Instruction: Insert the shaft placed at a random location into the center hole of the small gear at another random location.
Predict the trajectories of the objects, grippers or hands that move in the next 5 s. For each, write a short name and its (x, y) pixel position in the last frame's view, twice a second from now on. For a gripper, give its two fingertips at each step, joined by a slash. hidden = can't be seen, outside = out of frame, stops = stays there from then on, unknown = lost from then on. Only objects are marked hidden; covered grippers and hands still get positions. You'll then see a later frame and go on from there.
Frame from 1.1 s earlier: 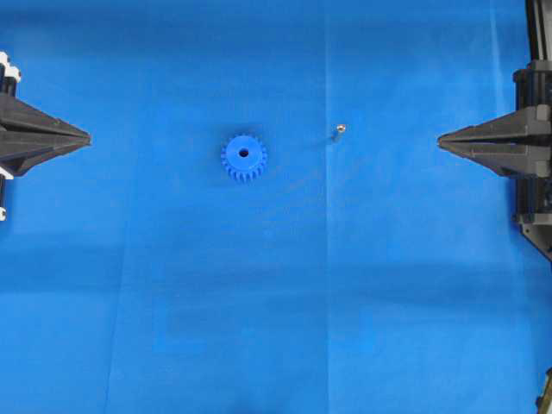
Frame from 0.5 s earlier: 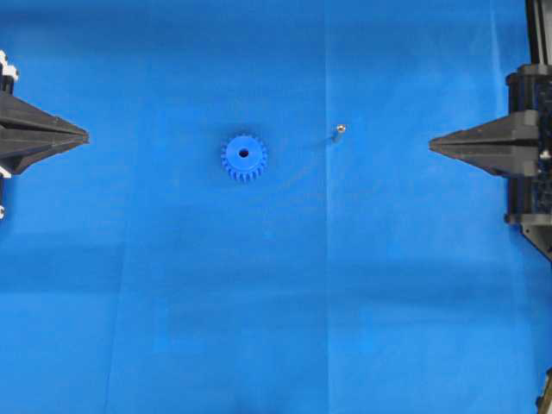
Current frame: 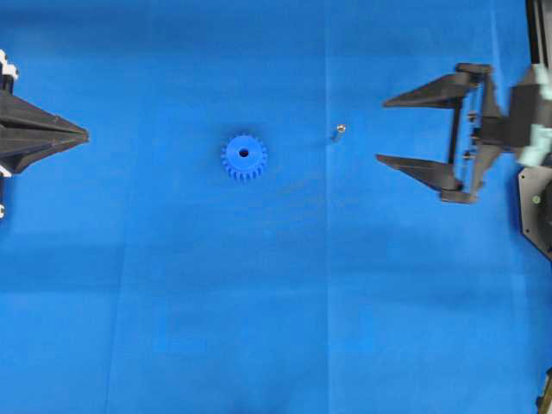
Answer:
small metal shaft: (339, 133) (339, 133) (340, 132) (342, 128) (345, 123) (338, 121) (287, 130) (245, 138) (242, 143) (242, 147) (243, 151)
robot's right gripper: (379, 157)/(388, 99) (338, 149)/(352, 104) (332, 137)/(346, 103) (338, 126)/(340, 122) (337, 119)/(339, 115) (340, 117)/(341, 112) (279, 124)/(280, 120) (235, 133)/(236, 128) (234, 139)/(235, 134) (233, 142)/(234, 138) (236, 149)/(237, 144)

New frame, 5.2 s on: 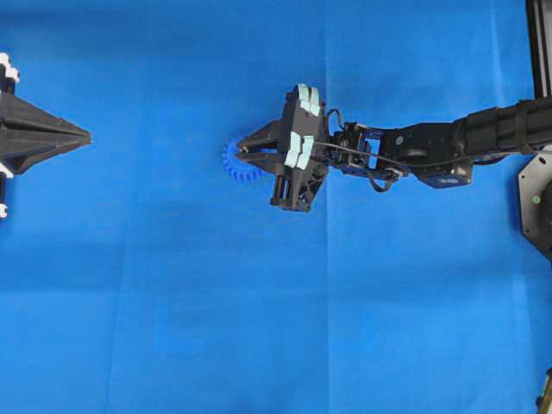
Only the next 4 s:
robot's right gripper: (236, 150)/(238, 145) (235, 152)/(238, 142) (229, 170)/(243, 122) (231, 156)/(245, 103) (234, 151)/(248, 96) (260, 157)/(273, 102) (290, 159)/(302, 105) (290, 158)/(302, 104) unknown

